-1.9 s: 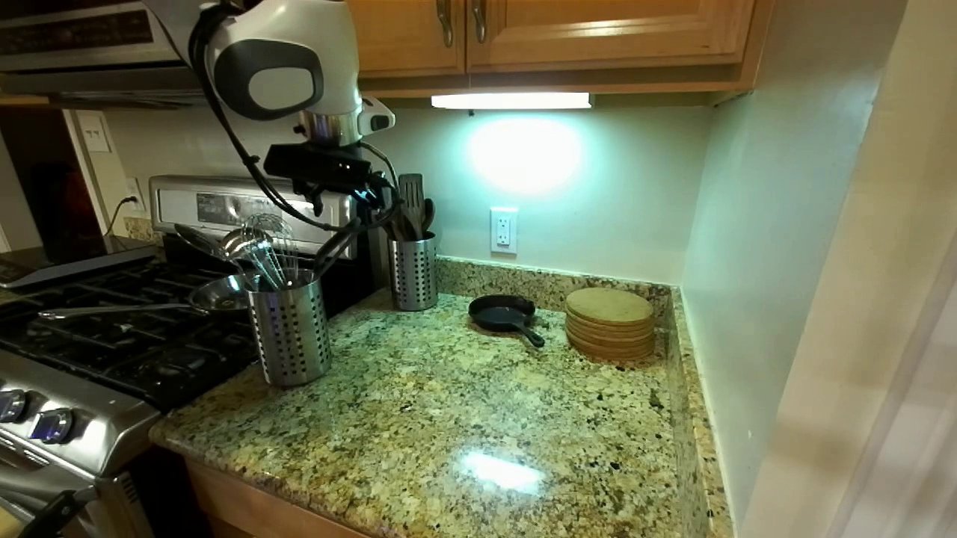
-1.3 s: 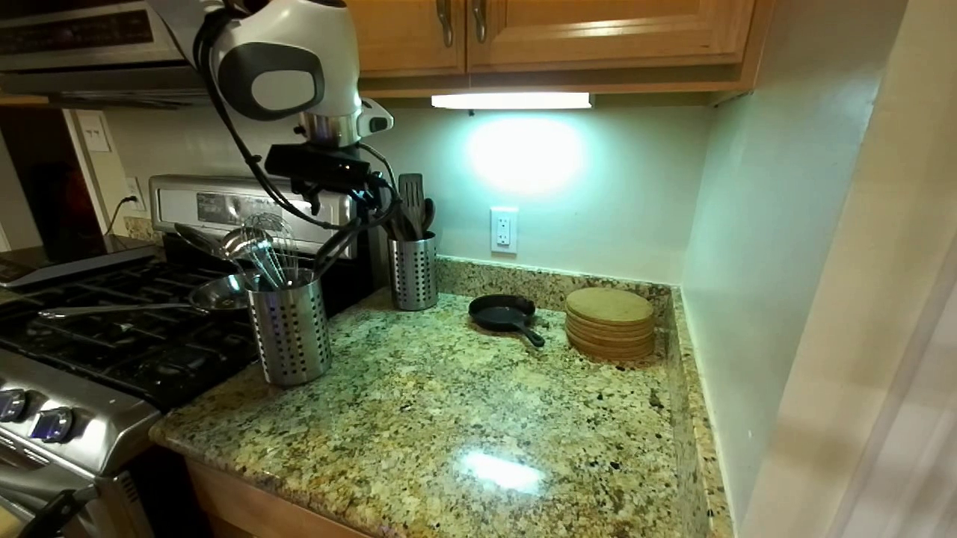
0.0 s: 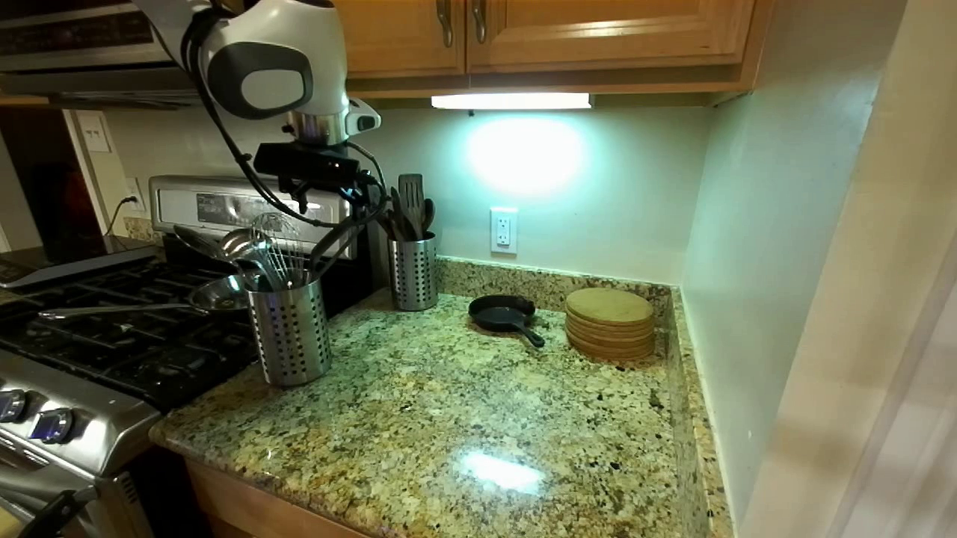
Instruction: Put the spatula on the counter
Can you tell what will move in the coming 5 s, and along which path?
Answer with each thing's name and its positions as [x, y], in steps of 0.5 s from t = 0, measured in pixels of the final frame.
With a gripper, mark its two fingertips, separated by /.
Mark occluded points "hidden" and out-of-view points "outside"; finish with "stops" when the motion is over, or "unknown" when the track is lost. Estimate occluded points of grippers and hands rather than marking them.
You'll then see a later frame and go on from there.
slotted spatula with steel handle: [311, 284] [307, 284] [308, 284] [310, 284] [311, 284] [311, 284] [308, 283] [303, 282] [298, 281] stops
gripper: [356, 221]/[307, 214] [343, 217]/[295, 210] [346, 218]/[297, 212] [360, 210]/[312, 204] [371, 204]/[326, 196] [366, 216]/[322, 205] [360, 224]/[316, 213] [353, 231]/[308, 219] [337, 238]/[291, 224] [327, 239]/[297, 229] [317, 234]/[310, 231]

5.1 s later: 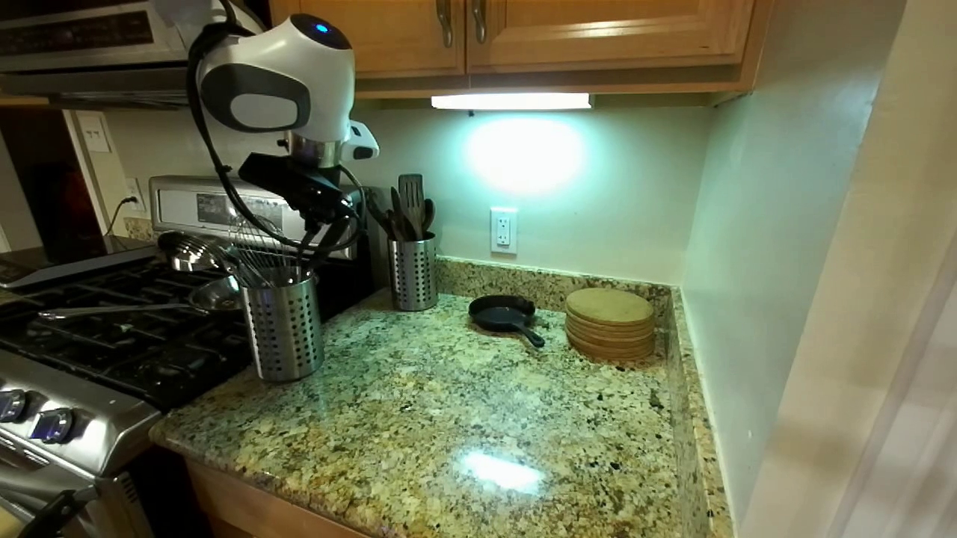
slotted spatula with steel handle: [296, 278] [297, 278] [293, 274] [289, 269] [284, 256] [292, 217] [300, 179] [305, 162] [337, 225] [335, 294] [349, 361]
gripper: [316, 232]/[312, 231] [313, 231]/[310, 230] [300, 230]/[296, 228] [284, 225]/[279, 223] [280, 199]/[275, 197] [280, 164]/[275, 163] [277, 113]/[272, 111] [278, 68]/[273, 67] [325, 133]/[320, 132] [343, 262]/[340, 260] [343, 304]/[339, 301]

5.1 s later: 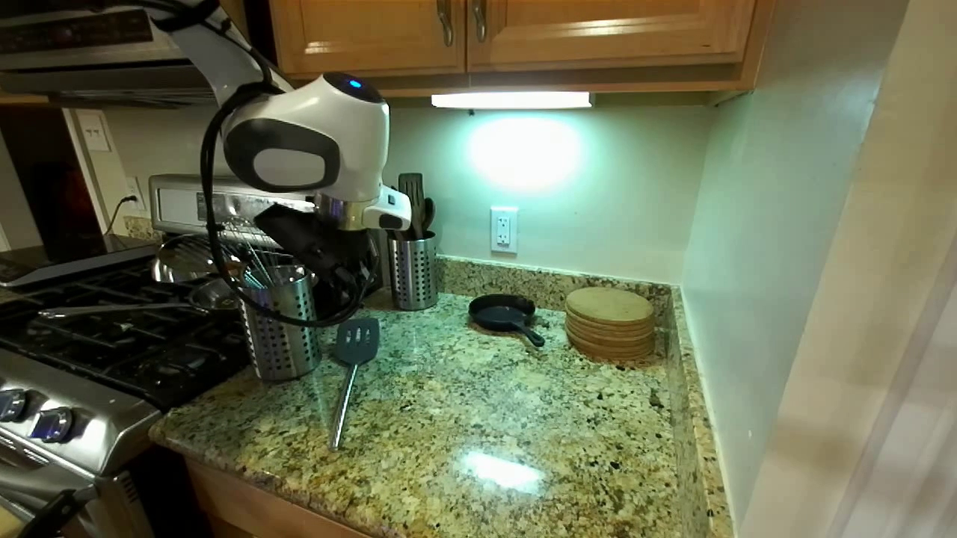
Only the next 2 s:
gripper: [343, 304]/[340, 302] [348, 303]/[345, 300] [376, 313]/[354, 302] [384, 299]/[343, 288] [372, 286]/[331, 277]

